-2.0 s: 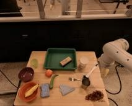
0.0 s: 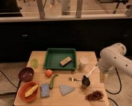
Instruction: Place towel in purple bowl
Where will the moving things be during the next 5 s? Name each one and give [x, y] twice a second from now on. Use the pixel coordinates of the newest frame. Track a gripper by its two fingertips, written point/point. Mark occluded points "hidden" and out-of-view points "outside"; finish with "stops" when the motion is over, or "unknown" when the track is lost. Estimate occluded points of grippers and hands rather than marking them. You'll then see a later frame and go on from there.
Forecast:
robot's right gripper: [102, 81]/[98, 66] [102, 86]/[97, 70] [100, 90]/[94, 73] [99, 93]/[92, 76] [97, 97]/[89, 79] [93, 100]/[85, 82] [89, 101]/[81, 83] [86, 102]/[78, 84] [83, 100]/[75, 83] [80, 99]/[73, 83] [78, 98]/[71, 83]

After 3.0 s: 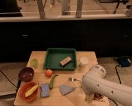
robot's right gripper: [89, 101]/[81, 83] [86, 102]/[78, 84] [83, 100]/[75, 83] [80, 99]/[73, 83] [78, 98]/[71, 83] [76, 97]/[69, 82] [75, 96]/[68, 82] [75, 96]/[68, 82] [74, 96]/[67, 82] [73, 96]/[67, 82] [73, 95]/[66, 81]

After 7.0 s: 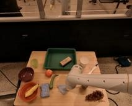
small gray-blue towel: [64, 89] [65, 89] [65, 89] [65, 89] [65, 89] [65, 89] [65, 88] [65, 87] [64, 85] [62, 84] [60, 81]
robot's right gripper: [68, 89]/[66, 87] [67, 86]/[67, 86] [68, 90]/[65, 83] [70, 94]/[63, 80] [70, 95]/[63, 82] [69, 94]/[64, 85] [68, 89]/[67, 88] [68, 87]/[67, 87] [67, 85]/[66, 84] [65, 83]/[65, 82] [62, 81]/[62, 80]

